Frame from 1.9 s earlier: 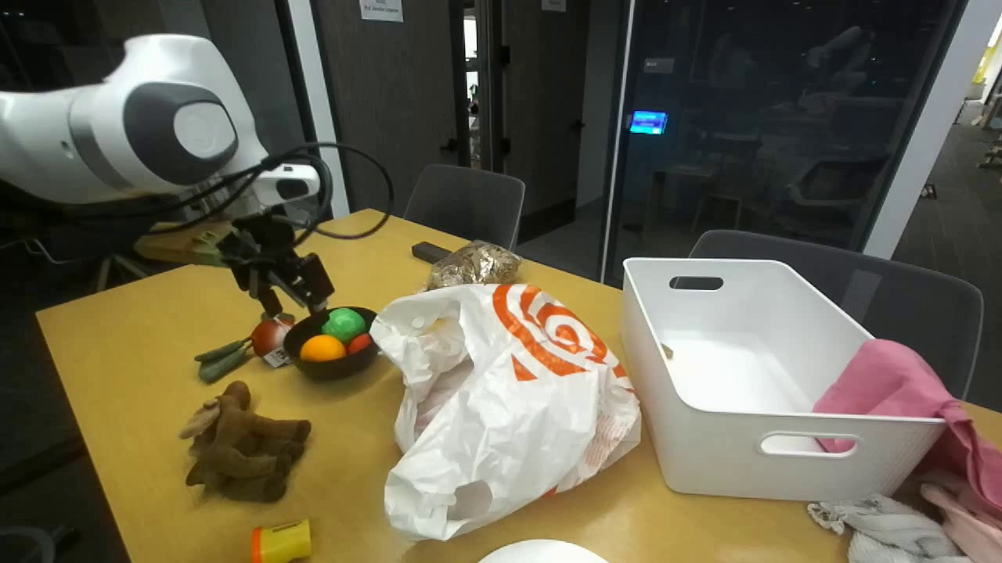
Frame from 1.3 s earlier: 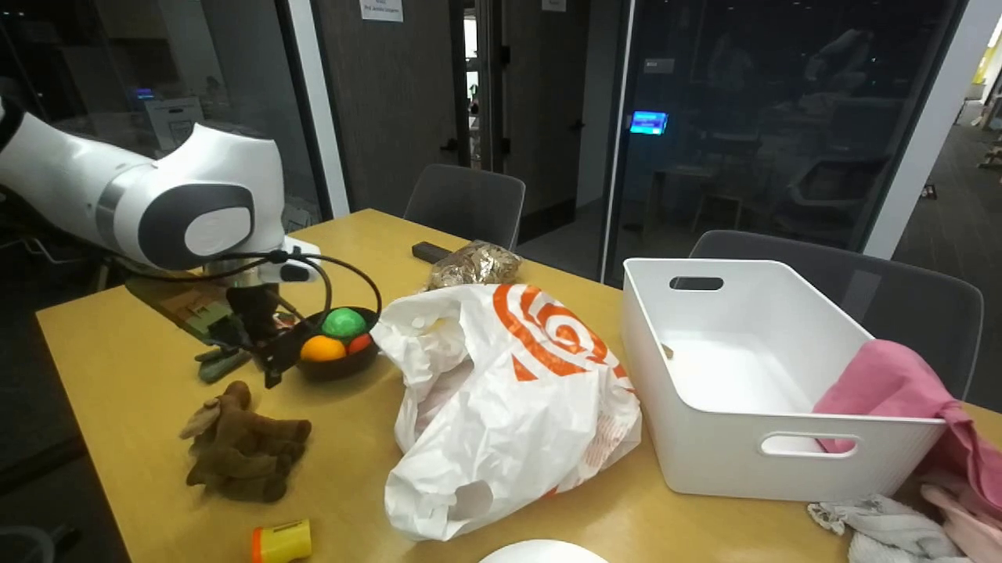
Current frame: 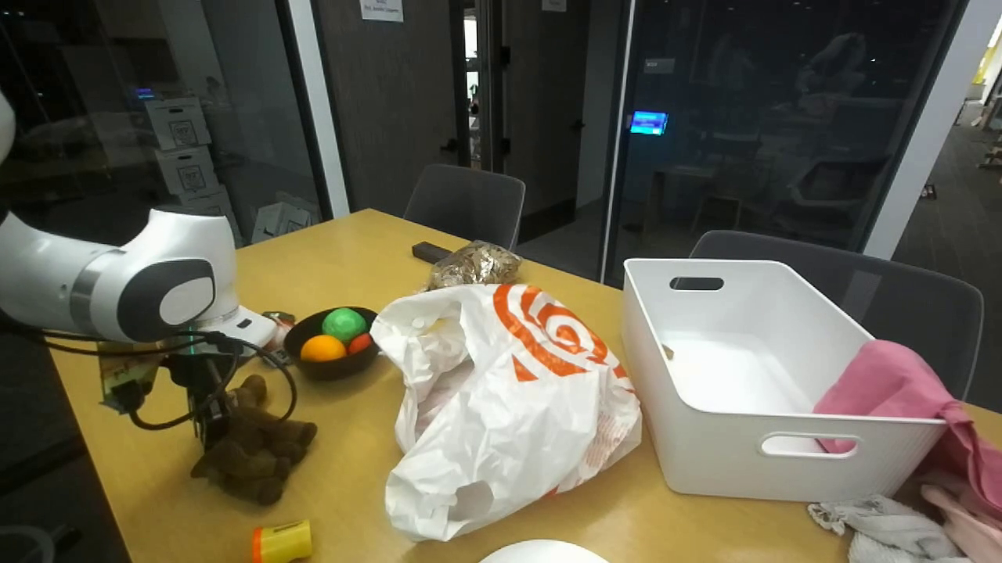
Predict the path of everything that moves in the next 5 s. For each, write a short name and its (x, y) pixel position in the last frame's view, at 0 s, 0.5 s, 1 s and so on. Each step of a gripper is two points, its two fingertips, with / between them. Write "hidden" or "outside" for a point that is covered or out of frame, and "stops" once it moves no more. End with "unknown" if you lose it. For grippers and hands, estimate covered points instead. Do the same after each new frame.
brown plush animal: (250, 446) (259, 445) (248, 439) (279, 398) (343, 338) (403, 280) (394, 270) (435, 303) (424, 327) (414, 350) (409, 368)
gripper: (214, 450)/(209, 438) (218, 447)/(217, 445) (187, 436)/(187, 434) (173, 395)/(175, 394) (264, 314)/(265, 315) (363, 244)/(363, 245) (366, 235)/(364, 236) (421, 279)/(419, 279) (415, 304)/(412, 303) (356, 341)/(353, 340) (363, 357)/(362, 356)

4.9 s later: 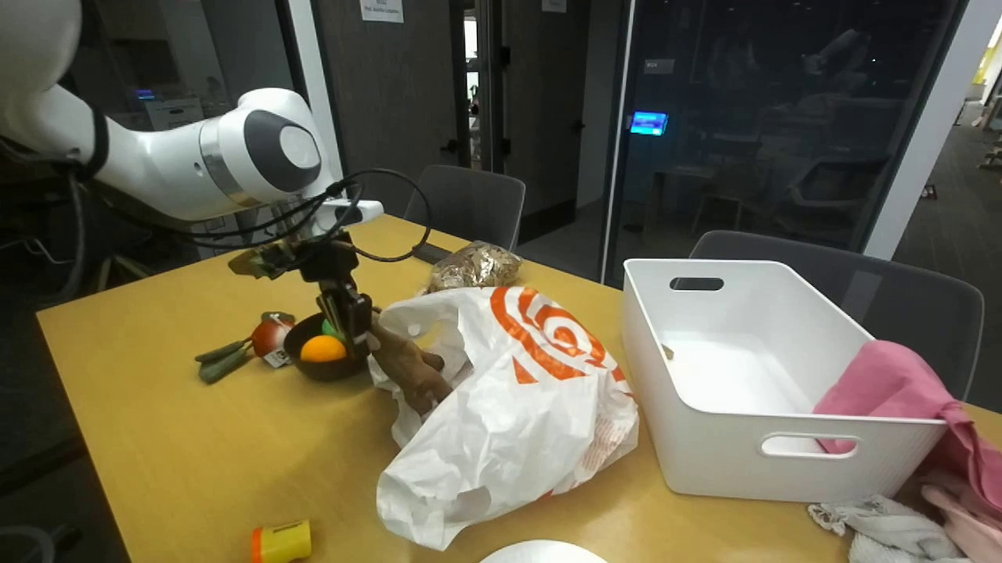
brown plush animal: (407, 368) (415, 369) (429, 368) (444, 368) (457, 379) (472, 383) (484, 375) (478, 357) stops
white plastic bag with red logo: (503, 407) (506, 409) (515, 411) (523, 412) (524, 413) (524, 412) (522, 401) (514, 378) stops
gripper: (364, 356)/(363, 355) (370, 366)/(369, 366) (404, 370)/(403, 370) (412, 357)/(411, 357) (434, 378)/(434, 378) (468, 379)/(467, 380) (495, 393)/(493, 392) (475, 373)/(467, 360) (415, 336)/(403, 318) (345, 283)/(319, 273) (318, 271)/(279, 264)

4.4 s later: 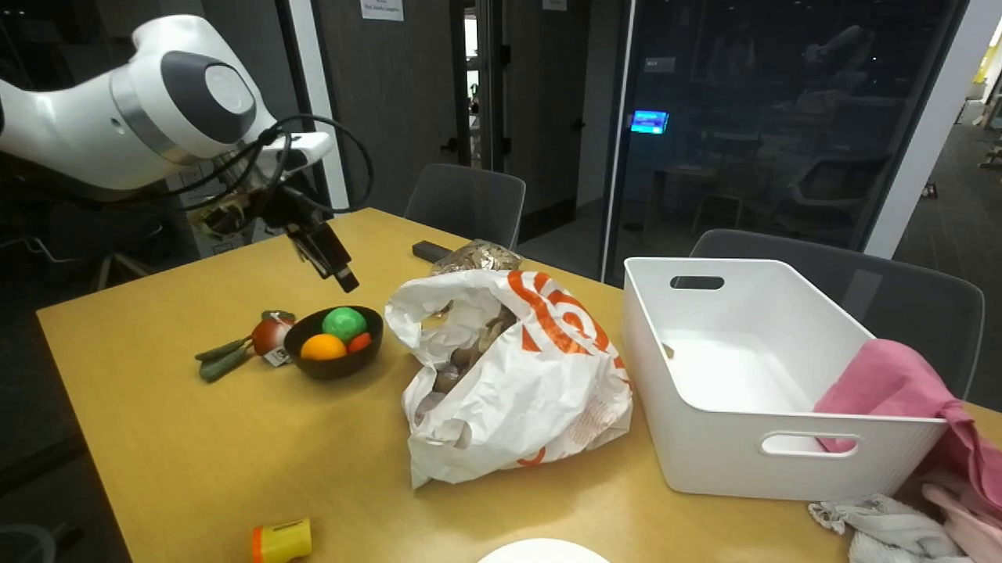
red plush radish with green leaves: (254, 344) (254, 344) (254, 344) (254, 344) (254, 344) (254, 344) (257, 344) (256, 344) (257, 327) (251, 279) (269, 265)
gripper: (353, 288)/(331, 277) (325, 273)/(289, 266) (300, 267)/(255, 262) (302, 287)/(256, 286) (286, 303)/(237, 304) (281, 322)/(228, 331) (297, 329)/(248, 343) (290, 325)/(265, 333) (282, 320)/(277, 322) (264, 257)/(259, 258) (246, 253)/(240, 253)

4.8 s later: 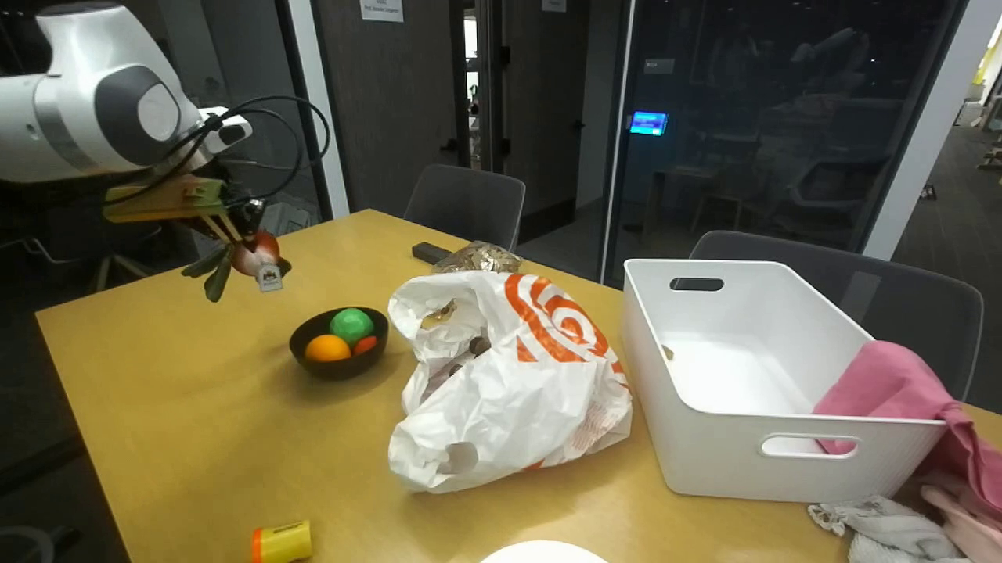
red plush radish with green leaves: (243, 260) (309, 274) (375, 305) (424, 359) (448, 363) (466, 354) (476, 358) (470, 346) stops
gripper: (252, 247)/(246, 248) (270, 262)/(265, 262) (376, 291)/(372, 290) (414, 362)/(411, 360) (451, 357)/(449, 356) (468, 352)/(467, 351) (498, 370)/(495, 367) (468, 350)/(456, 332) (402, 336)/(385, 309) (337, 312)/(308, 296) (349, 307)/(314, 297)

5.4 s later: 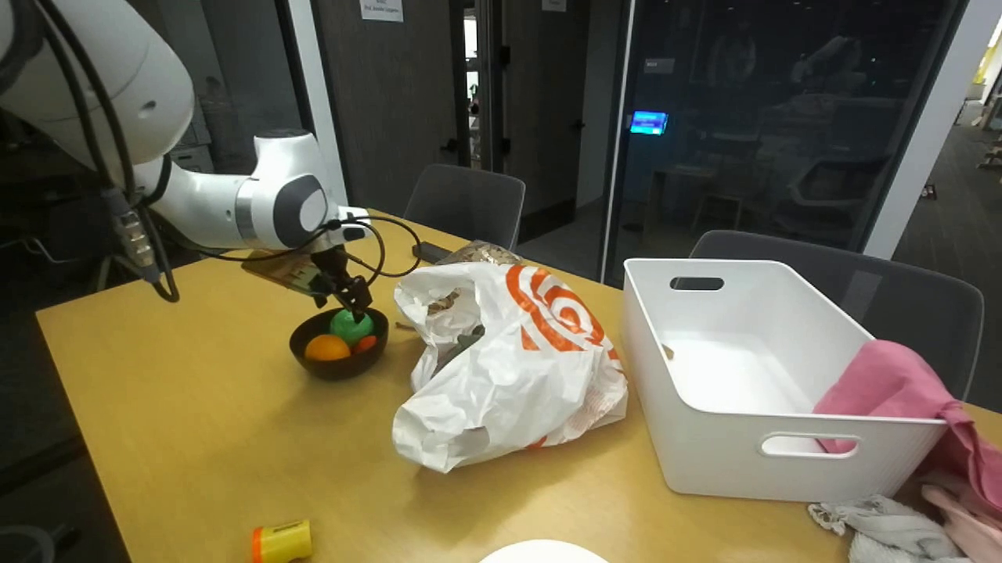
green toy fruit: (351, 327) (338, 328) (337, 319) (323, 290) (354, 275) (400, 297) (429, 317) (440, 311) (449, 314) (457, 328) (456, 328)
gripper: (359, 320)/(324, 306) (361, 328)/(332, 317) (361, 320)/(333, 309) (341, 283)/(312, 273) (372, 258)/(352, 254) (424, 286)/(406, 281) (450, 313)/(428, 311) (456, 301)/(429, 302) (476, 296)/(447, 299) (483, 300)/(447, 302) (434, 302)/(398, 300)

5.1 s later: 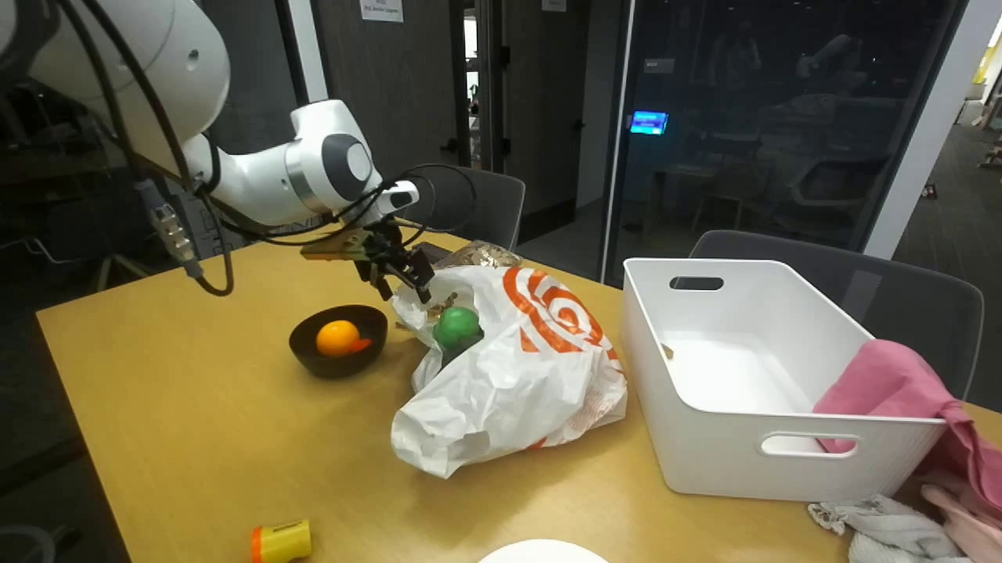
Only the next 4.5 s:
orange toy fruit: (338, 339) (340, 339) (341, 339) (341, 338) (340, 331) (318, 296) (317, 289) (376, 295) (468, 299) (459, 321)
gripper: (425, 301)/(389, 299) (356, 317)/(319, 310) (356, 342)/(320, 333) (355, 343)/(326, 333) (352, 338)/(323, 328) (323, 296)/(297, 287) (314, 290)/(300, 280) (370, 301)/(356, 293) (477, 302)/(450, 296) (461, 327)/(435, 319)

